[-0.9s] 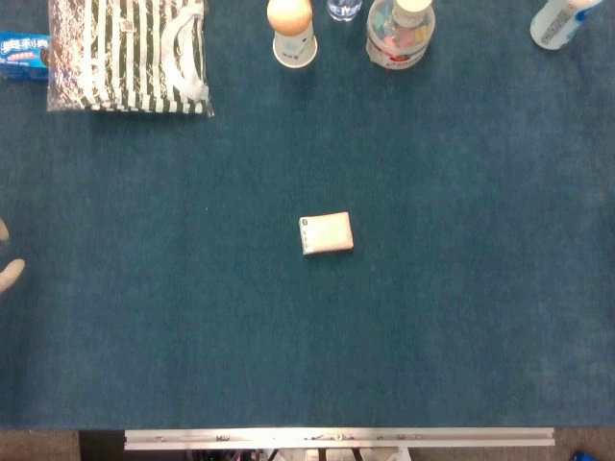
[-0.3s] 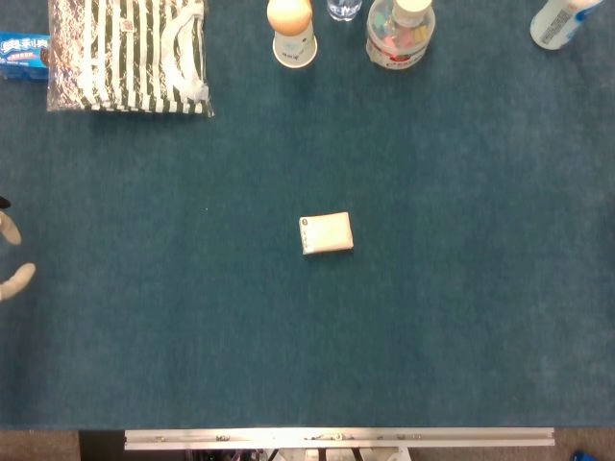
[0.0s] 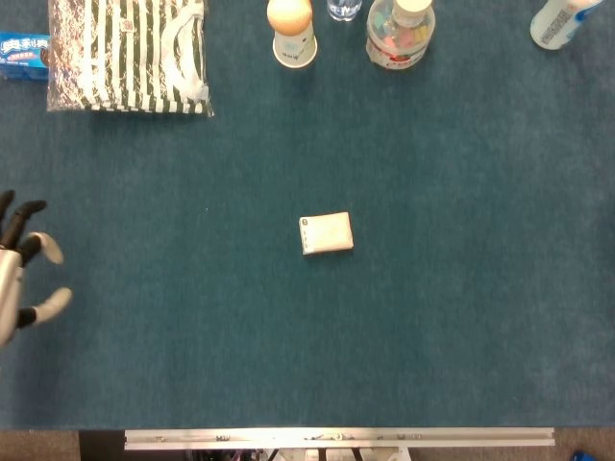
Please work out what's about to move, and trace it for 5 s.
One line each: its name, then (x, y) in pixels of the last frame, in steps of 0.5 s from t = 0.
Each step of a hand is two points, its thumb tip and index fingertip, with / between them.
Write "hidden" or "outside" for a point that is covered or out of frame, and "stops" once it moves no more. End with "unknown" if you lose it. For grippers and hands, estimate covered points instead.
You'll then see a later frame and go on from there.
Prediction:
five-fingered robot hand: (68, 291)/(60, 260) (139, 303)/(148, 249) (203, 284)/(222, 226) (231, 271)/(248, 212) (251, 262)/(264, 204) (271, 261)/(273, 203) (286, 259)/(283, 204) (312, 263)/(299, 209) (316, 261)/(304, 208) (308, 260)/(301, 211) (309, 261)/(305, 213)

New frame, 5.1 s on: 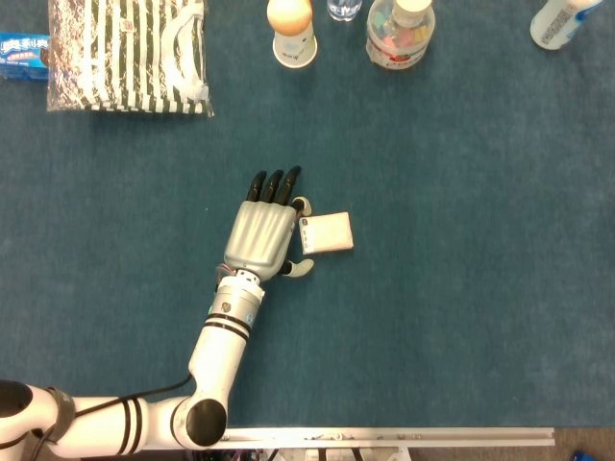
small white tissue pack: (326, 233) (326, 233) (326, 233) (328, 236) (327, 236) (325, 241) stops
five-fingered robot hand: (311, 261)/(307, 213) (323, 259)/(310, 213) (325, 253)/(306, 218) (325, 255)/(309, 220) (320, 256)/(308, 217) (316, 258)/(307, 225) (311, 260)/(308, 225) (309, 264)/(316, 216) (309, 270)/(327, 199) (266, 269)/(288, 209) (187, 274)/(205, 227)

